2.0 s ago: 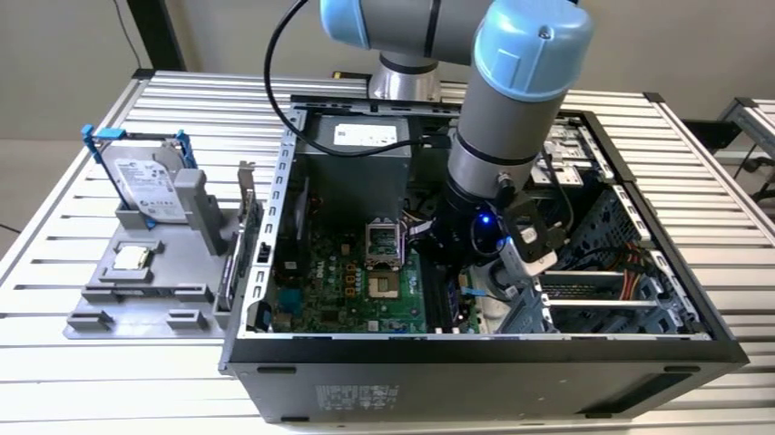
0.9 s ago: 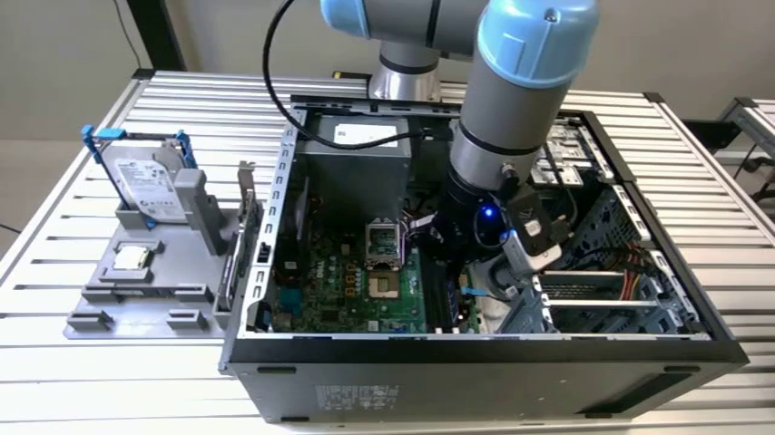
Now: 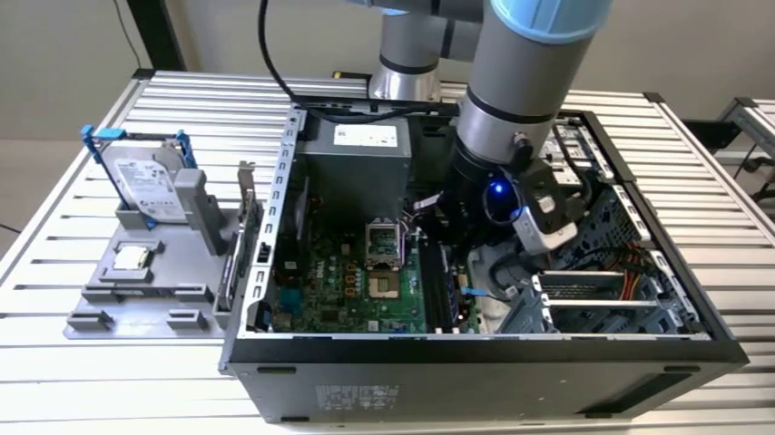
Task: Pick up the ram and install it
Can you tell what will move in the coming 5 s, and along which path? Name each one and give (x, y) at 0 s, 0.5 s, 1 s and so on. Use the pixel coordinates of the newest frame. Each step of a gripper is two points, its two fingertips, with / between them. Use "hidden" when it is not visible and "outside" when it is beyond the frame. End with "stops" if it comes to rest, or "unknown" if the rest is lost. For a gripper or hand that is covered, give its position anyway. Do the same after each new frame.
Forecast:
gripper: (492, 254)/(423, 253) (493, 251)/(424, 250) (456, 256)/(456, 256) stops

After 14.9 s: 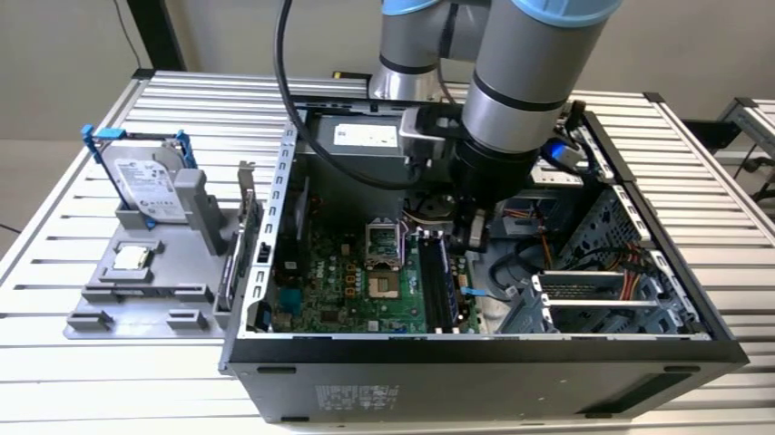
gripper: (456, 250)/(456, 250) (456, 250)/(456, 250) (457, 250)/(457, 250) (457, 250)/(457, 250) (457, 251)/(457, 251) (455, 255)/(455, 255) (453, 258)/(453, 258) (452, 259)/(452, 259) (451, 264)/(451, 264) (451, 268)/(451, 268) (451, 271)/(451, 271)

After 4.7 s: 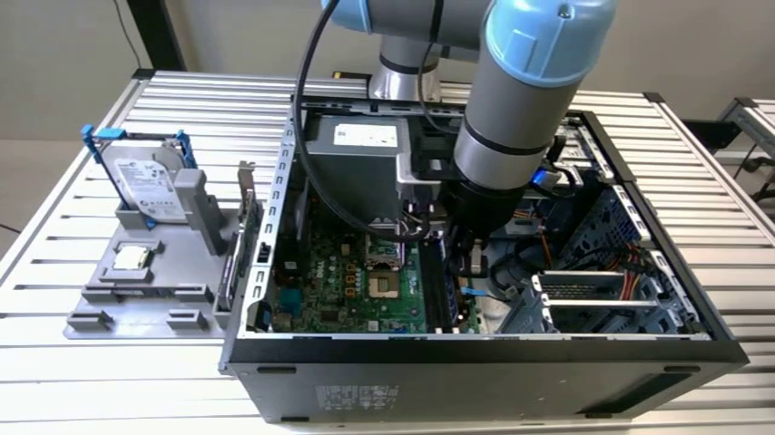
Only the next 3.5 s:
gripper: (451, 270)/(451, 270) (451, 271)/(451, 271) (450, 273)/(450, 273) (450, 274)/(450, 274) (453, 265)/(453, 265) (455, 257)/(455, 257) (458, 249)/(458, 249) (460, 242)/(460, 242)

